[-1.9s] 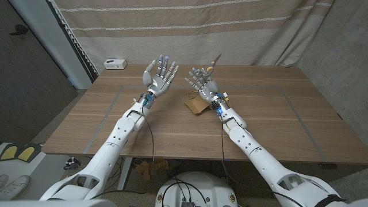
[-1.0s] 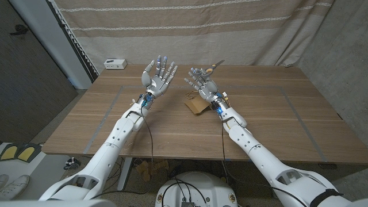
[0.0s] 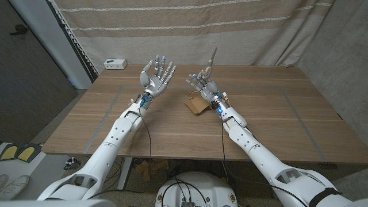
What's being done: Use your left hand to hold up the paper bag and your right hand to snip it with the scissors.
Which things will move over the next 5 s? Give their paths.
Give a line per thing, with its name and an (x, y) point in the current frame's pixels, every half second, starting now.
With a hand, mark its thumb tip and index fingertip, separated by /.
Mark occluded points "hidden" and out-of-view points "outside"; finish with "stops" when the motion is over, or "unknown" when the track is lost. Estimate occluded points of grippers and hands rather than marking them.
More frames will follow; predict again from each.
robot's right hand: (201, 73) (201, 73) (202, 74) (201, 75) (200, 75) (200, 76) (201, 75) (205, 75) (208, 74) stops

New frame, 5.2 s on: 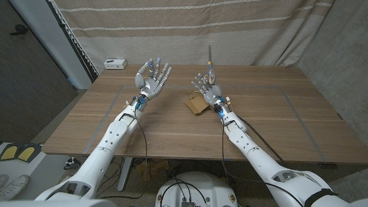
robot's right hand: (209, 76) (208, 76) (207, 75) (208, 75) (208, 72) (207, 72) (206, 71) (205, 71) (204, 70) stops

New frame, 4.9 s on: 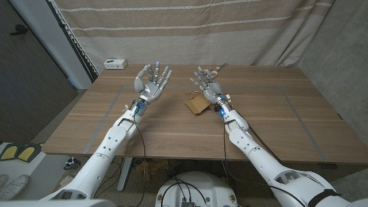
grey and yellow scissors: (214, 72) (214, 69) (213, 67) (208, 66) (204, 65) (205, 65) (205, 66) (205, 66) (207, 67) stops
right hand: (213, 74)/(205, 71) (212, 73)/(204, 70) (210, 71)/(203, 69) (208, 71)/(201, 71) (206, 71)/(200, 73) (207, 72)/(201, 74) (207, 73)/(200, 75) (207, 73)/(200, 75) (208, 74)/(201, 77) (209, 75)/(201, 78) (211, 75)/(203, 79)

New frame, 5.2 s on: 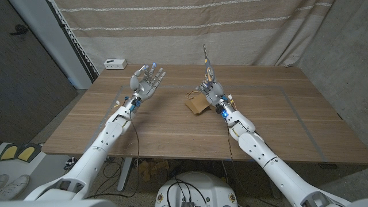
grey and yellow scissors: (209, 68) (208, 68) (206, 70) (205, 72) (204, 71) (203, 69) (202, 68) (202, 70) (203, 71) (203, 73) (203, 75)
left hand: (144, 67)/(146, 68) (144, 67)/(147, 68) (145, 67)/(147, 69) (144, 67)/(146, 69) (143, 68)/(145, 70) (143, 69)/(145, 71) (143, 69)/(145, 71) (144, 70)/(146, 72) (145, 68)/(147, 70) (147, 69)/(151, 70) (151, 71)/(155, 71)
right hand: (211, 75)/(205, 79) (211, 76)/(203, 81) (210, 78)/(200, 80) (208, 79)/(197, 79) (207, 78)/(194, 78) (204, 77)/(191, 76) (203, 77)/(188, 76) (204, 78)/(187, 78) (204, 79)/(188, 79) (204, 81)/(188, 82) (205, 83)/(188, 85)

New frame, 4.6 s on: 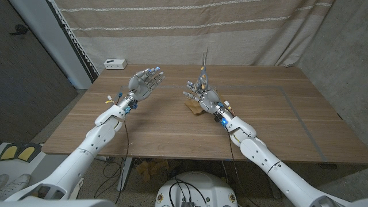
left hand: (148, 69)/(152, 70) (151, 71)/(156, 71) (154, 73)/(160, 72) (159, 75)/(164, 74) (167, 84)/(171, 79) (171, 90)/(175, 82) (175, 94)/(178, 85) (178, 96)/(181, 88) (179, 98)/(184, 89) (181, 101)/(187, 90) (183, 103)/(190, 90)
right hand: (204, 81)/(189, 82) (205, 83)/(188, 85) (206, 85)/(188, 87) (207, 86)/(189, 89) (207, 86)/(188, 89) (208, 86)/(187, 89) (208, 86)/(187, 88) (209, 86)/(188, 88) (210, 85)/(189, 87) stops

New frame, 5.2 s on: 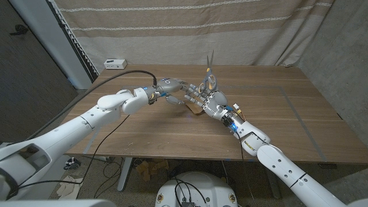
grey and yellow scissors: (209, 75) (209, 74) (210, 73) (210, 71) (209, 70) (209, 69) (209, 69) (209, 68) stops
brown paper bag: (197, 103) (197, 103) (197, 103) (197, 103) (197, 103) (197, 103) (197, 103) (198, 103) (199, 103) (201, 101) (200, 94)
left hand: (184, 103)/(191, 91) (184, 105)/(192, 92) (183, 106)/(192, 94) (183, 107)/(191, 96) (184, 108)/(192, 98) (186, 109)/(193, 99) (187, 109)/(195, 101) (188, 108)/(195, 103) (189, 107)/(192, 104) (189, 106)/(191, 103) (190, 100)/(192, 98)
right hand: (212, 83)/(191, 85) (213, 81)/(192, 84) (213, 80)/(192, 82) (213, 79)/(192, 81) (212, 78)/(191, 81) (212, 77)/(191, 80) (212, 76)/(191, 80) stops

